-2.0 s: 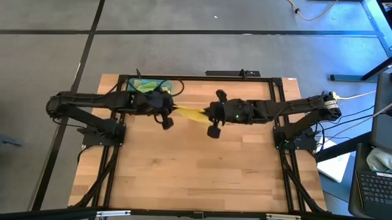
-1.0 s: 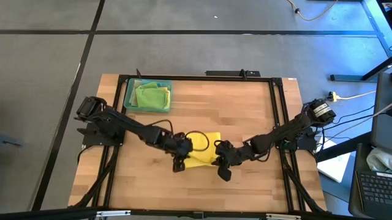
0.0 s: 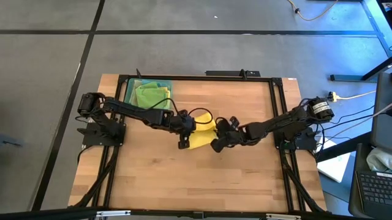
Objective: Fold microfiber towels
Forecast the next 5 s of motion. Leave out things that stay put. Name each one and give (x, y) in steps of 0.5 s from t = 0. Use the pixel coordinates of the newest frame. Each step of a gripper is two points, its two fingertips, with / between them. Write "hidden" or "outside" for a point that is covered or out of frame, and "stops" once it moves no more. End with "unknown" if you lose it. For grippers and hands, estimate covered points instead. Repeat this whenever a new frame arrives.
yellow microfiber towel: (202, 131) (199, 129) (197, 129) (195, 129) (193, 128) (192, 128) (190, 128) (189, 128) stops
robot's left gripper: (194, 133)/(194, 133) (189, 126)/(189, 126) (186, 124)/(186, 124) (186, 122)/(186, 122) (185, 122)/(185, 122) (181, 124)/(181, 124) (179, 124)/(179, 126) (178, 122)/(179, 126) (182, 143)/(182, 147) (182, 142)/(182, 147) (179, 143)/(179, 147)
robot's right gripper: (215, 131)/(215, 131) (212, 122)/(212, 122) (209, 118)/(209, 117) (208, 121)/(208, 121) (207, 119)/(208, 119) (207, 121)/(207, 121) (203, 123)/(205, 120) (204, 126)/(208, 119) (208, 138)/(207, 128) (200, 145)/(200, 135) (204, 144)/(206, 134)

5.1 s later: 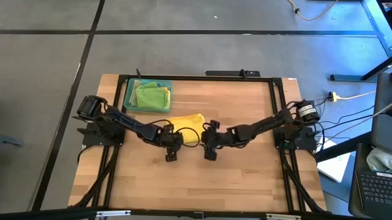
yellow microfiber towel: (187, 129) (186, 129) (186, 130) (187, 130) (188, 133) (189, 134) (189, 135) (188, 136) stops
robot's left gripper: (178, 142)/(178, 147) (177, 140)/(176, 144) (173, 143)/(172, 147) (177, 144)/(178, 146) (176, 150)/(176, 150) (183, 150)/(183, 150) (184, 150)/(184, 150) (182, 152)/(182, 152) (185, 151)/(185, 151) stops
robot's right gripper: (200, 144)/(202, 135) (195, 145)/(197, 136) (192, 146)/(195, 138) (188, 153)/(190, 144) (178, 157)/(179, 148) (182, 158)/(183, 149) stops

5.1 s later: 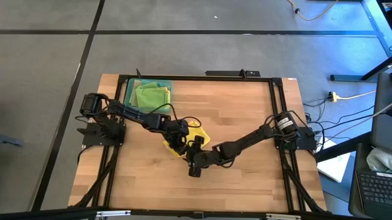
yellow microfiber towel: (187, 139) (187, 140) (187, 145) (187, 148) (187, 151) (188, 154) (190, 154) (191, 154) (191, 152) (191, 149) (190, 144)
robot's left gripper: (185, 153)/(185, 153) (185, 154)/(185, 155) (191, 155)/(191, 155) (189, 156)/(189, 156) (189, 152)/(190, 152) (187, 145)/(187, 146) (186, 153)/(186, 154) (183, 161)/(182, 163) (182, 163)/(182, 164) (180, 175)/(179, 177) (183, 173)/(183, 174)
robot's right gripper: (183, 157)/(184, 149) (184, 160)/(186, 151) (184, 158)/(186, 146) (185, 163)/(186, 155) (186, 164)/(186, 163) (186, 164)/(186, 164) (188, 161)/(188, 161) (195, 159)/(196, 158) (202, 155)/(202, 154) (202, 149)/(203, 149) (199, 146)/(200, 145)

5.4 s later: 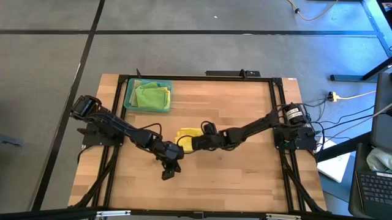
yellow microfiber towel: (190, 141) (191, 133) (193, 129) (197, 129) (201, 128) (202, 130) (200, 135) stops
robot's left gripper: (181, 171)/(180, 172) (178, 167)/(178, 168) (178, 167)/(178, 168) (179, 164)/(179, 166) (180, 163)/(180, 165) (180, 164)/(180, 165) (179, 165)/(179, 167) (179, 165)/(179, 166) (176, 149)/(176, 151) (169, 139)/(169, 140) (167, 138)/(167, 139)
robot's right gripper: (197, 140)/(198, 140) (195, 133)/(195, 134) (203, 130)/(204, 130) (210, 128)/(210, 128) (208, 131)/(209, 132) (204, 133)/(206, 134) (213, 142)/(216, 137) (220, 127)/(224, 122) (213, 124)/(216, 121) (203, 128)/(206, 123) (205, 122)/(208, 115)

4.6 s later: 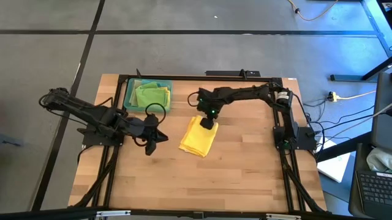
yellow microfiber towel: (199, 136) (198, 137) (198, 138) (200, 135) (204, 130) (203, 132) (203, 136) (202, 136) (203, 139) stops
robot's left gripper: (168, 138)/(168, 139) (167, 138)/(167, 139) (167, 137)/(168, 138) (168, 134)/(168, 136) (169, 129)/(169, 130) stops
robot's right gripper: (204, 127)/(207, 121) (206, 125)/(209, 119) (205, 131)/(207, 125) (206, 134)/(206, 133) (208, 114)/(208, 114) (206, 134)/(206, 133) (207, 142)/(207, 142) (201, 138)/(201, 136) (204, 146)/(204, 143) (202, 145)/(204, 136) (207, 138)/(210, 132)

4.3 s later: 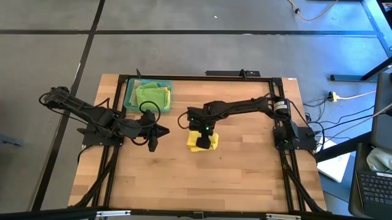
yellow microfiber towel: (203, 141) (203, 141) (203, 141) (203, 142) (202, 145) (198, 144) (183, 125) (167, 106) (155, 91) (156, 93) (159, 93)
robot's left gripper: (169, 130)/(169, 132) (169, 130)/(169, 132) (169, 130)/(169, 132) (168, 130)/(169, 132) (168, 131)/(169, 133) (163, 131)/(163, 132) (146, 107)/(146, 107) (142, 101)/(142, 101) (142, 102)/(142, 102) (145, 100)/(146, 101) (157, 103)/(157, 103)
robot's right gripper: (201, 148)/(202, 141) (208, 135)/(210, 127) (203, 134)/(204, 127) (202, 139)/(203, 131) (204, 148)/(205, 141) (200, 149)/(201, 148) (163, 107)/(163, 107) (153, 89)/(153, 89) (156, 89)/(160, 89) (157, 91)/(162, 92) (165, 89)/(169, 86)

